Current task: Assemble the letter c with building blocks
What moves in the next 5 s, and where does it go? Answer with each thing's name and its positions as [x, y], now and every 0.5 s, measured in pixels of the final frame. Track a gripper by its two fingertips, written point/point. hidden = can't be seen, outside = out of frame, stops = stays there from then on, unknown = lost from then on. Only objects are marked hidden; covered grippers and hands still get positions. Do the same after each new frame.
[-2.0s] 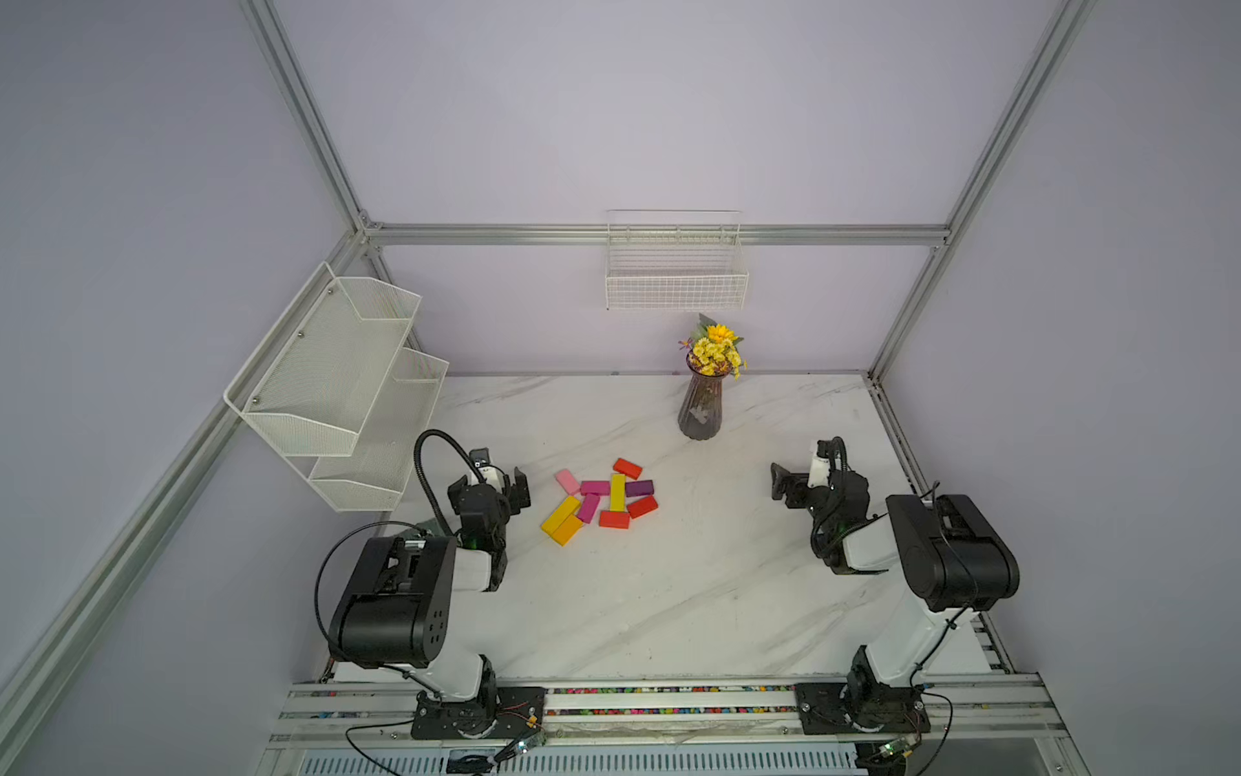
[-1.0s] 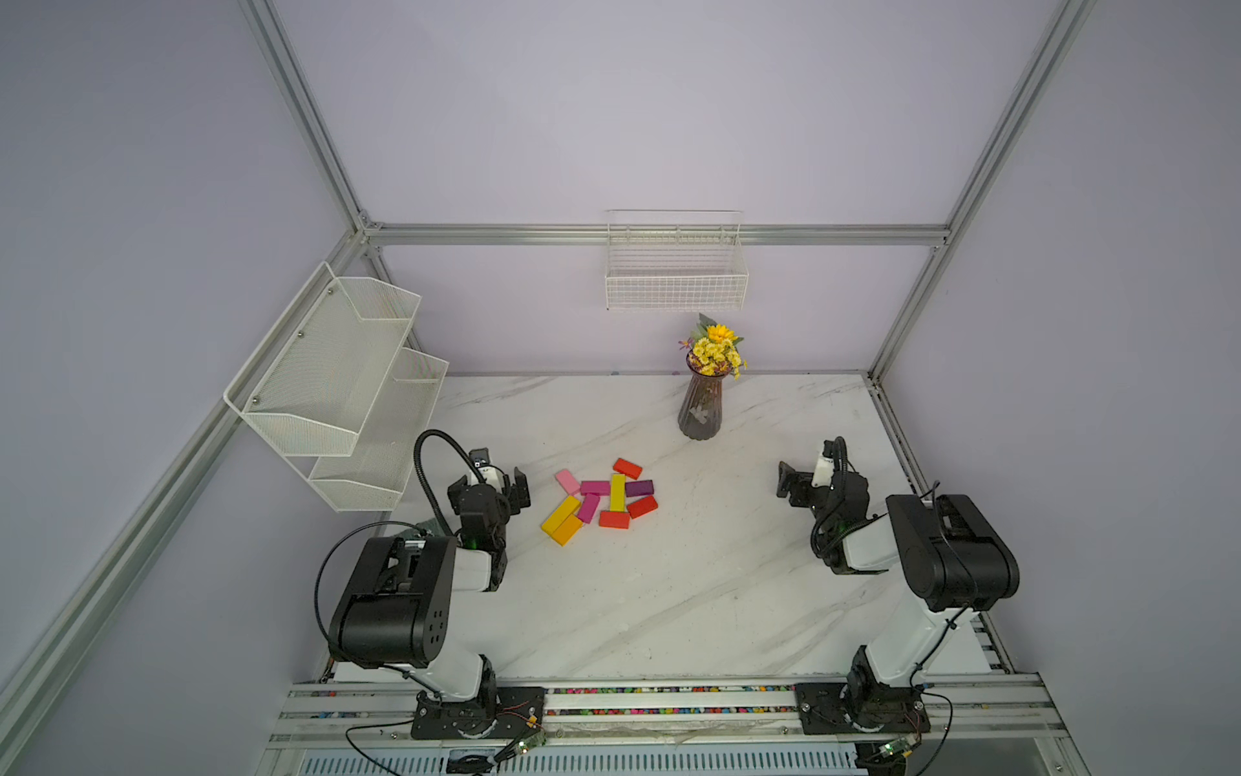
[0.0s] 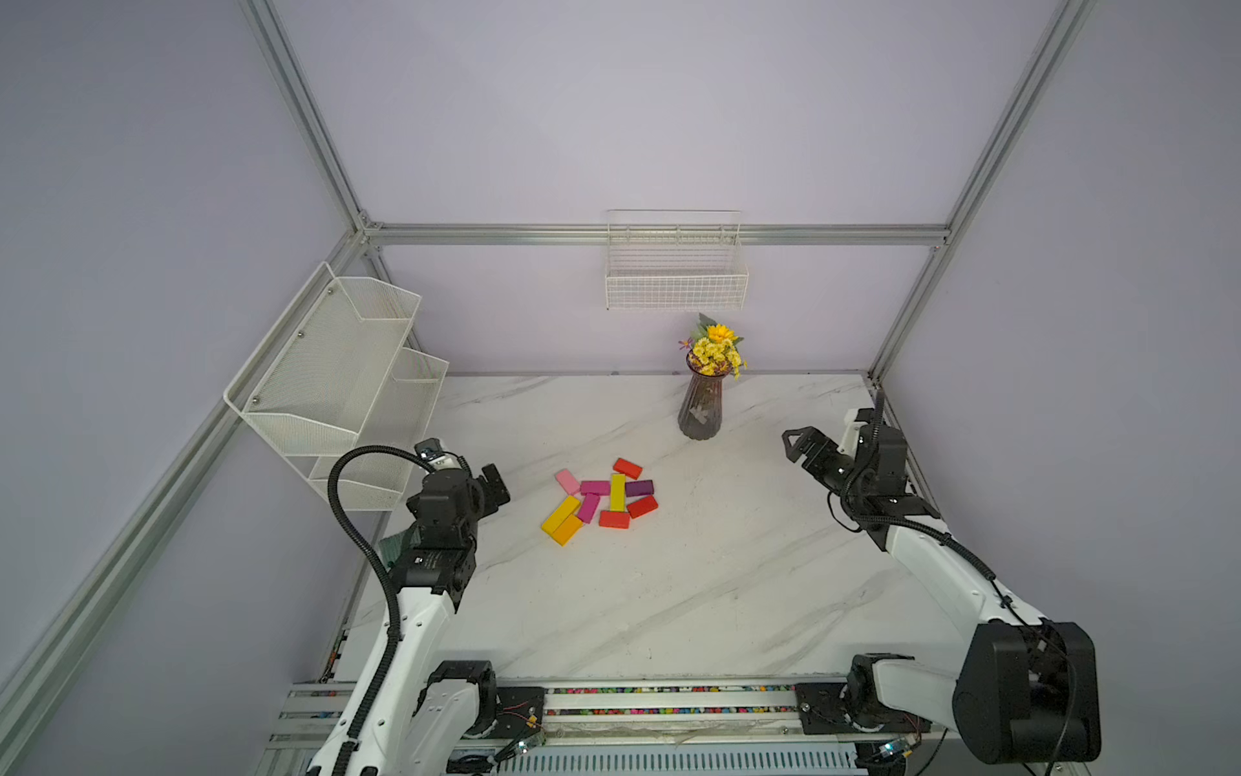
robot's left gripper: [437, 489]/[490, 468] [498, 510]/[544, 491] [526, 512]/[570, 491] [528, 501]/[571, 477] [526, 502]/[568, 478] [523, 504]/[563, 478] [526, 502]/[566, 476] stops
robot's right gripper: [783, 434]/[812, 458] [690, 483]/[733, 491] [663, 500]/[707, 498] [641, 524]/[682, 516] [625, 527]/[665, 514] [631, 528]/[671, 515] [633, 527]/[672, 514] [626, 518]/[662, 506] [628, 514]/[660, 504] [630, 512]/[657, 503] [653, 509]/[680, 502]

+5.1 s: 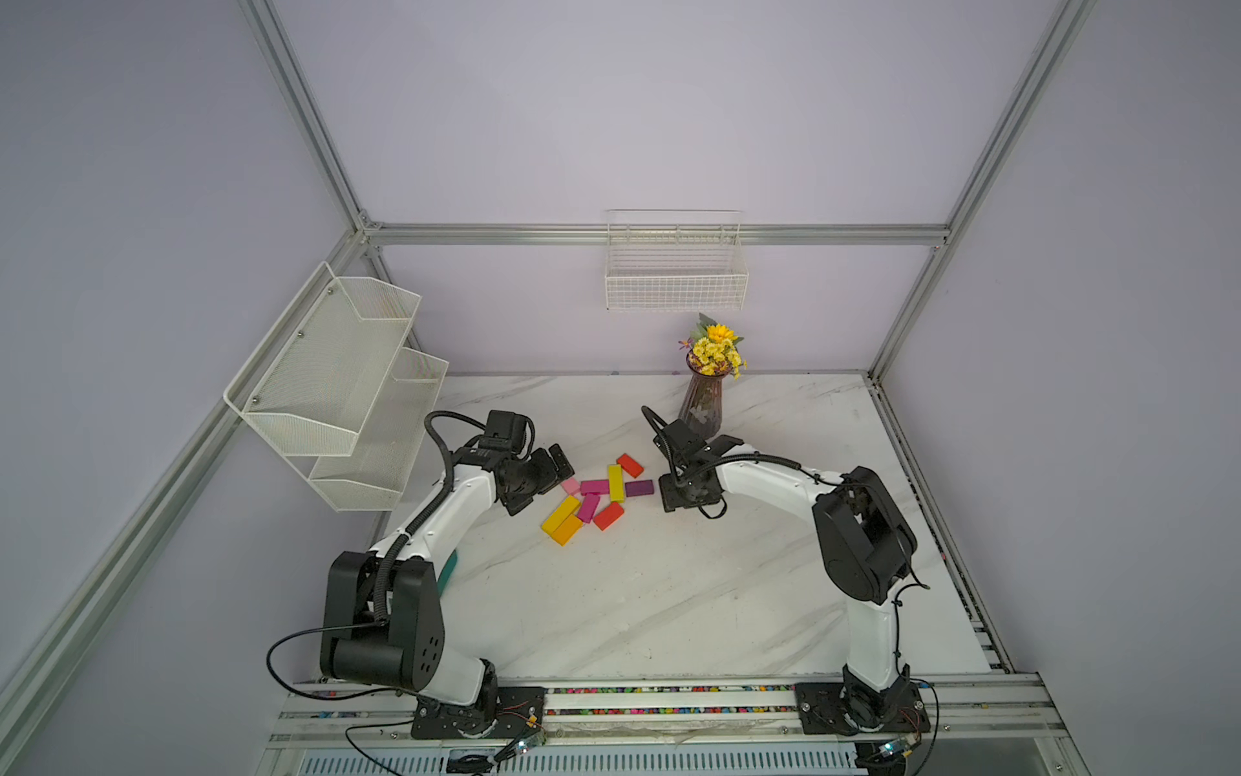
robot's left gripper: [534, 497]/[572, 470] [557, 510]/[596, 484] [559, 512]/[598, 485] [560, 509]/[598, 483] [553, 507]/[592, 480] [520, 504]/[557, 473] [517, 504]/[553, 472] [517, 507]/[553, 475] [518, 507]/[554, 475] [520, 506]/[555, 473] [542, 502]/[577, 471]
robot's right gripper: [668, 500]/[696, 496] [701, 496]/[730, 495] [706, 501]/[734, 501] [702, 500]/[736, 501] [690, 484]/[725, 487] [617, 508]/[652, 500] [597, 519]/[632, 505] [590, 527]/[622, 510] [591, 529]/[619, 510] [599, 529]/[623, 514] [685, 486]/[712, 483]

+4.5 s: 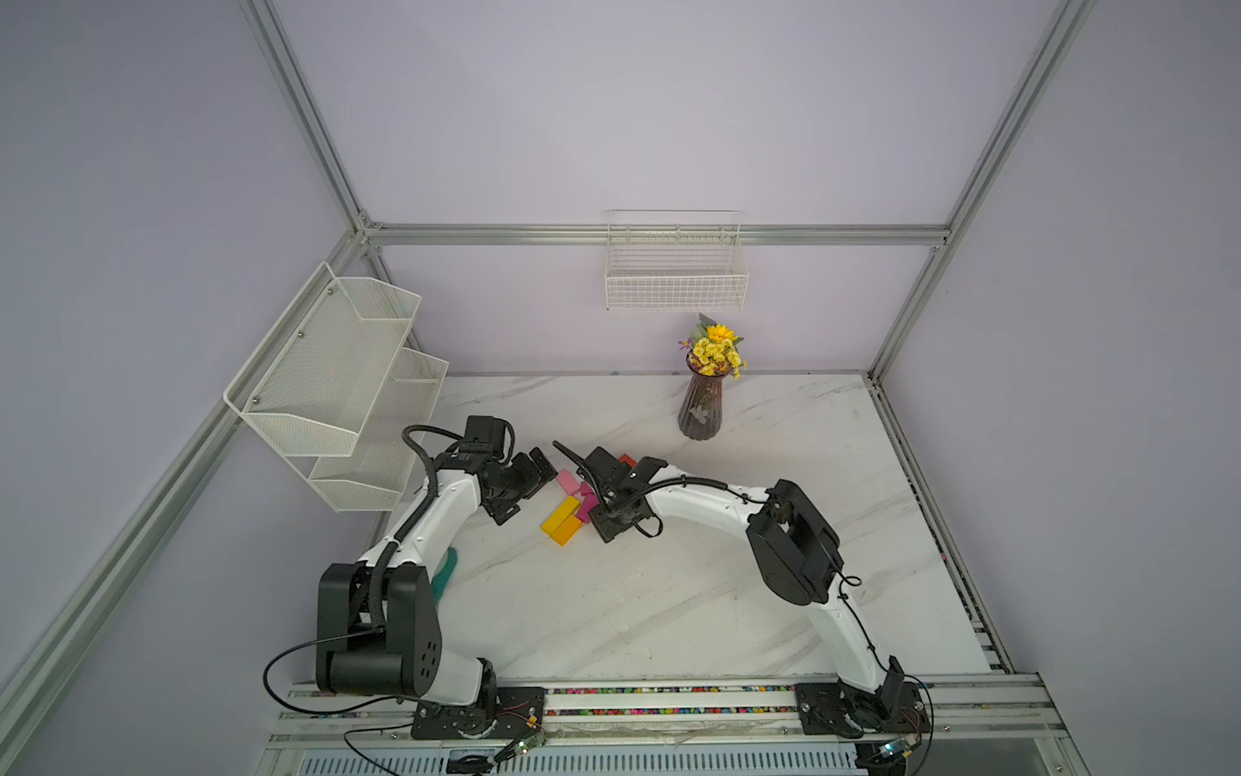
robot's left gripper: [520, 506]/[555, 473] [542, 502]/[577, 471] [599, 507]/[637, 482] [609, 502]/[647, 477] [614, 495]/[652, 470] stops
robot's right gripper: [599, 529]/[623, 514] [685, 486]/[712, 483] [734, 488]/[762, 491] [739, 491]/[767, 494] [742, 491]/[770, 495] [741, 496]/[769, 500] [739, 496]/[771, 501] [737, 491]/[775, 500] [722, 467]/[757, 479] [714, 475]/[747, 487] [732, 465]/[767, 481]

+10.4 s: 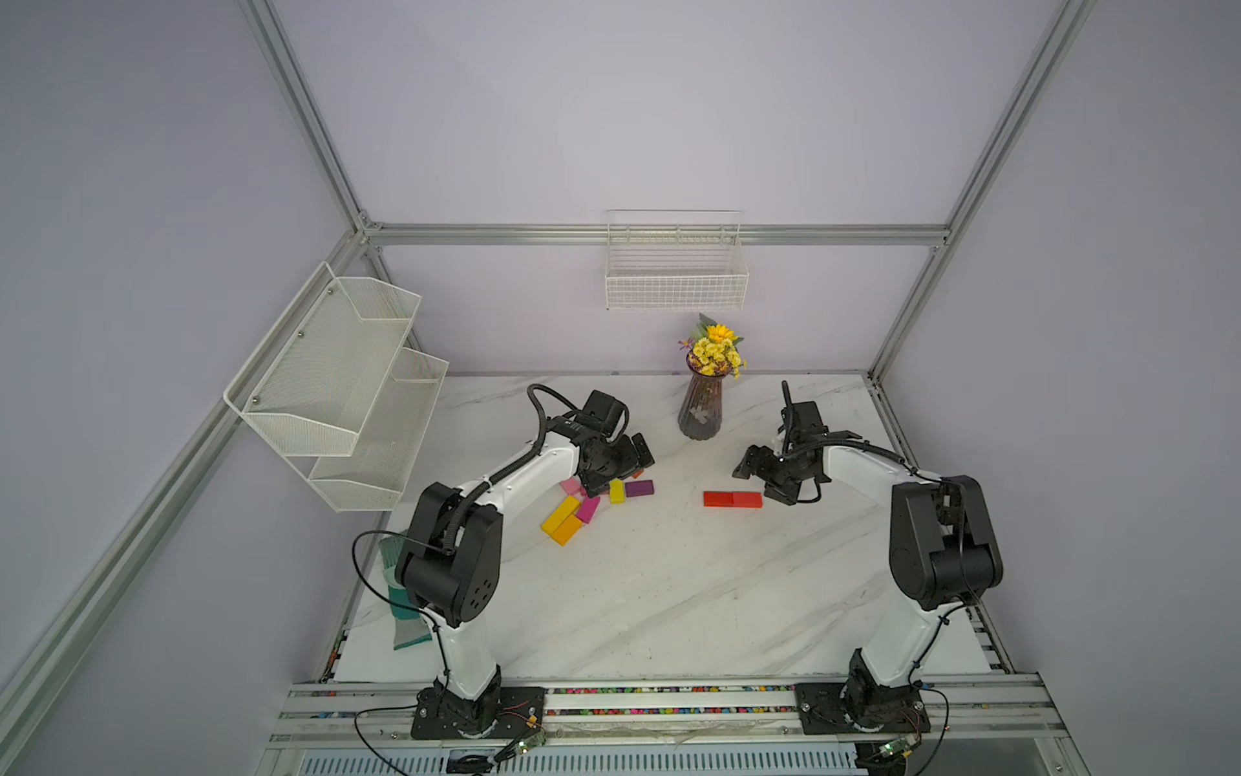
long yellow block: [617, 483] [617, 483] [617, 483] hidden hidden hidden hidden hidden hidden hidden [714, 532]
robot's left gripper: [610, 484]/[650, 461] [560, 480]/[600, 454] [524, 516]/[564, 487] [518, 525]/[556, 492] [519, 531]/[557, 497] [520, 530]/[557, 495] [526, 531]/[562, 497] [543, 530]/[580, 498] [572, 526]/[611, 496] [576, 523]/[615, 493] [581, 517]/[619, 487]
robot's right gripper: [734, 473]/[764, 492] [673, 477]/[704, 488] [601, 492]/[632, 497] [600, 502]/[625, 505] [599, 497]/[625, 498] [607, 496]/[623, 495] [617, 516]/[631, 515] [681, 543]/[697, 544] [720, 547]/[735, 548] [711, 547]/[725, 548] [703, 542]/[726, 543]

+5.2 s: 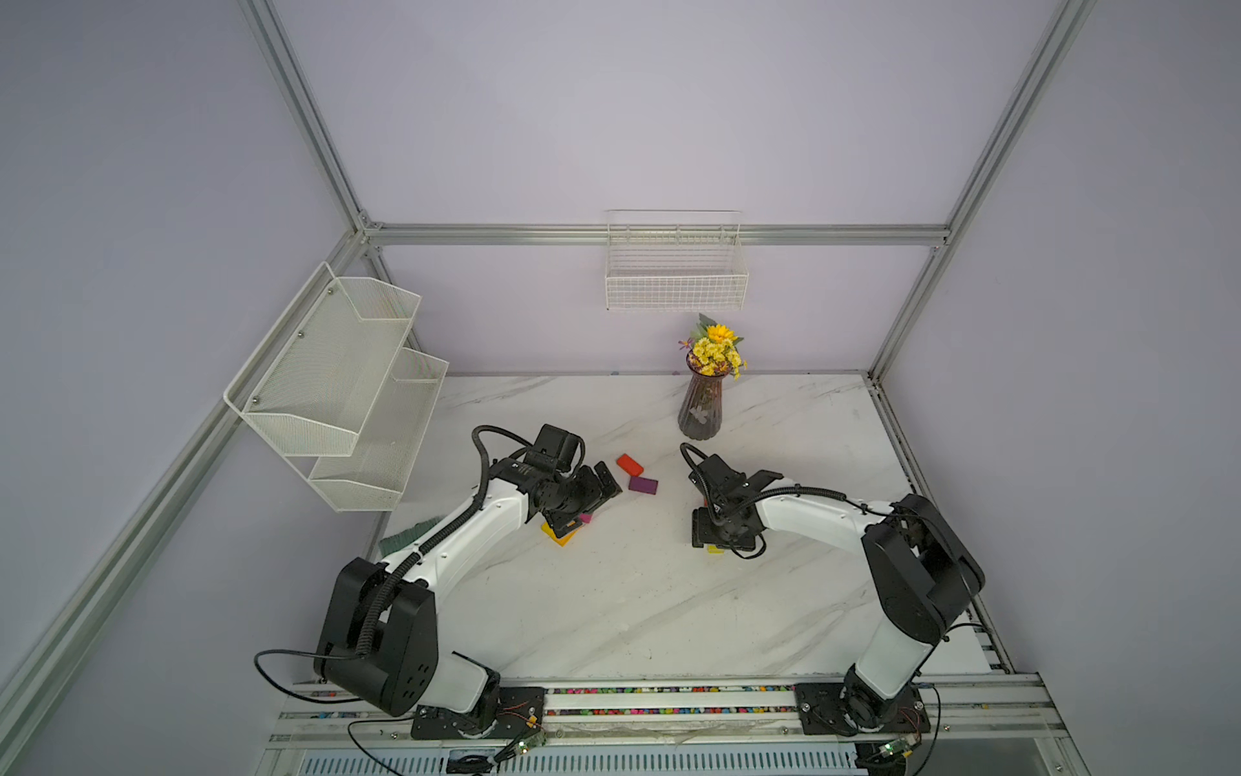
robot's right gripper: [697, 537]/[731, 541] [698, 534]/[732, 549] [690, 549]/[719, 572] [684, 539]/[711, 564] [686, 534]/[712, 559] [691, 530]/[716, 555] [688, 528]/[713, 553] [688, 527]/[712, 553] [712, 510]/[735, 536] [702, 500]/[725, 524] [699, 495]/[721, 519]

